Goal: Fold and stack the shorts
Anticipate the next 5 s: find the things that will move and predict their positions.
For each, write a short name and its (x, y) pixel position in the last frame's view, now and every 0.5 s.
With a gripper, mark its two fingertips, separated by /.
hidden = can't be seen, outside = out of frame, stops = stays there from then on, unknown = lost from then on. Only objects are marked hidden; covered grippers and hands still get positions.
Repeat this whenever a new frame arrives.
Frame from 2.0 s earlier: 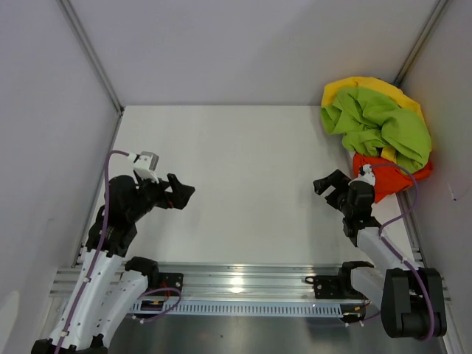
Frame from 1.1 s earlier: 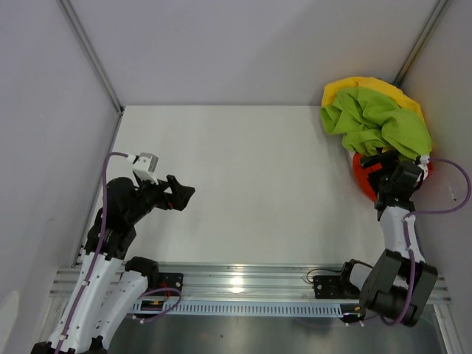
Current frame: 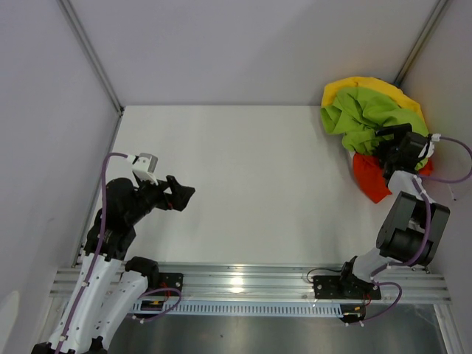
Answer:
lime green shorts: (376, 125) (366, 123) (318, 140) (271, 157) (238, 157) (251, 171) (252, 176) (248, 172) (246, 168) (244, 164) (244, 164)
robot's left gripper: (171, 183)/(194, 188) (172, 184)/(194, 189) (172, 184)/(194, 189) (170, 183)/(192, 188) (143, 183)/(170, 184) (148, 182)/(174, 184) (150, 182)/(176, 184) (152, 182)/(178, 185) stops
robot's right gripper: (376, 128)/(379, 149) (371, 122)/(371, 122) (346, 68)/(346, 68) (291, 87)/(291, 87) (232, 136)/(232, 136) (253, 157)/(253, 157) (248, 158)/(251, 158) (239, 190)/(262, 183) (235, 187)/(253, 178) (227, 191)/(243, 186) (235, 199)/(251, 195)

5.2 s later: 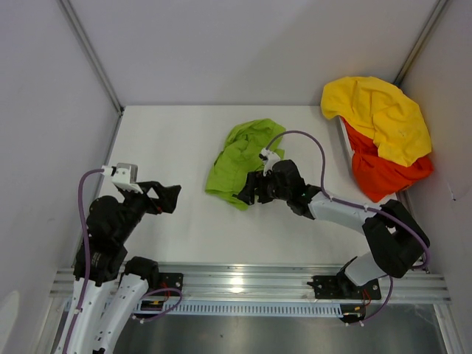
lime green shorts: (244, 164) (244, 164) (244, 174) (245, 195) (248, 202) (244, 206) (240, 209) (234, 212) (225, 211) stops
robot's left gripper: (154, 182)/(179, 185) (155, 181)/(180, 185) (168, 180)/(191, 186) (206, 180)/(223, 199) (205, 168)/(223, 193) (218, 172)/(232, 199) (223, 178)/(232, 196) (223, 184)/(223, 184) (211, 181)/(211, 181) stops
robot's right gripper: (238, 196)/(253, 192) (234, 191)/(247, 188) (241, 179)/(241, 179) (247, 173)/(247, 173) (245, 181)/(245, 181) (240, 180)/(240, 180) (233, 183)/(233, 183) (237, 175)/(251, 173) (276, 195)/(294, 202) (280, 199)/(292, 214) (282, 194)/(288, 211)

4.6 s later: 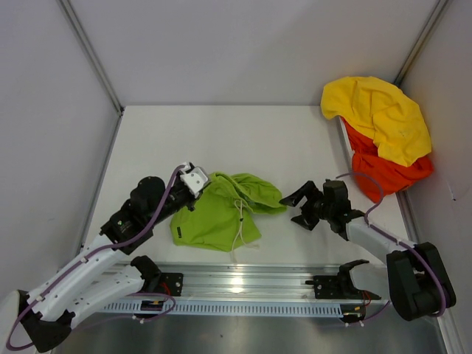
lime green shorts: (223, 210) (223, 210) (222, 210) (222, 209) (221, 209) (212, 198) (199, 183) (205, 192) (196, 174) (201, 167) (204, 172)
robot's left gripper: (210, 180)/(210, 180) (209, 180)/(209, 180) (209, 180)/(209, 180) (209, 180)/(209, 180) (209, 180)/(209, 180) (203, 170)/(203, 170) (155, 145)/(155, 145) (140, 141)/(140, 141) (143, 120)/(143, 120) (143, 129)/(143, 129) (151, 115)/(151, 115)
robot's right gripper: (280, 201)/(291, 217) (281, 195)/(287, 212) (281, 202)/(284, 215) (276, 204)/(278, 214) (279, 206)/(279, 206) (294, 159)/(294, 159) (306, 137)/(306, 137) (306, 136)/(306, 136) (281, 118)/(281, 118) (296, 119)/(296, 119) (280, 96)/(280, 96)

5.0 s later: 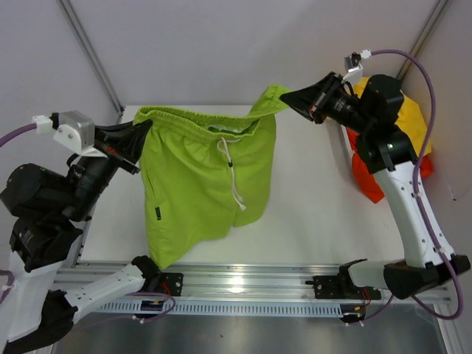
lime green shorts: (204, 173) (179, 135) (185, 130) (203, 158) (220, 183) (230, 191) (232, 192) (232, 192) (235, 189) (242, 180) (244, 173)
robot's left gripper: (151, 117)/(151, 117) (119, 75)/(119, 75) (178, 112)/(178, 112) (247, 188)/(247, 188) (281, 199)/(281, 199) (295, 212)/(310, 232) (232, 190)/(255, 199) (183, 180)/(208, 175) (182, 184)/(203, 174) (185, 171)/(203, 159) (190, 153)/(206, 141)
robot's right gripper: (282, 97)/(282, 97) (209, 41)/(209, 41) (250, 84)/(250, 84) (266, 120)/(266, 120) (282, 137)/(282, 137) (298, 132)/(309, 143) (297, 161)/(311, 169) (283, 152)/(289, 154) (285, 151)/(287, 151) (289, 140)/(290, 140) (288, 129)/(289, 130)

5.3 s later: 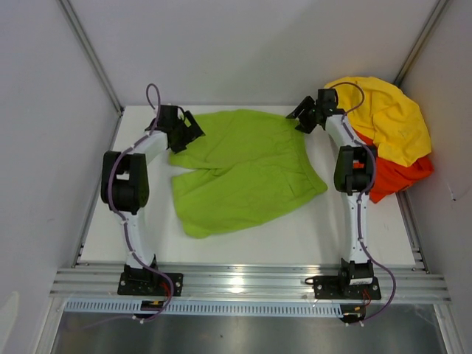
robot's left gripper: (187, 147)/(204, 135) (175, 158)/(193, 145) (176, 213)/(196, 203) (178, 227)/(197, 214) (184, 227)/(198, 216) (195, 216)/(195, 216) (188, 195)/(199, 188) (175, 205)/(193, 195) (187, 217)/(208, 213) (188, 210)/(213, 212) (205, 217)/(228, 230)
robot's right gripper: (288, 118)/(296, 127) (311, 137)/(324, 148) (312, 182)/(325, 193) (309, 191)/(322, 202) (308, 189)/(321, 200) (307, 189)/(319, 200) (306, 191)/(319, 202) (310, 194)/(323, 205) (318, 190)/(328, 202) (316, 186)/(323, 197) (323, 184)/(323, 184)

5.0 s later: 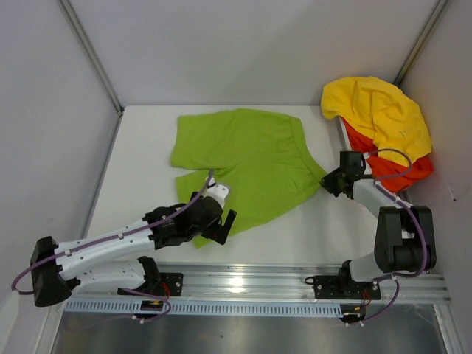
lime green shorts: (243, 173) (252, 171) (252, 171) (252, 171) (254, 174) (270, 195) (278, 192) (278, 184) (274, 178) (273, 172) (270, 163)
robot's left gripper: (205, 217)/(228, 230) (218, 235)/(235, 253) (226, 236)/(236, 247) (220, 237)/(227, 243) (227, 250)/(227, 250) (262, 284)/(262, 284) (257, 267)/(257, 267) (236, 208)/(236, 208) (222, 174)/(222, 174) (215, 156)/(215, 156) (211, 144)/(211, 144)
robot's right gripper: (323, 184)/(323, 184) (335, 172)/(335, 172) (334, 173)/(334, 173) (335, 173)/(335, 173) (338, 174)/(338, 174) (354, 180)/(354, 180) (366, 162)/(366, 162) (358, 149)/(358, 149) (354, 138)/(354, 138) (346, 132)/(346, 132) (339, 119)/(339, 119)

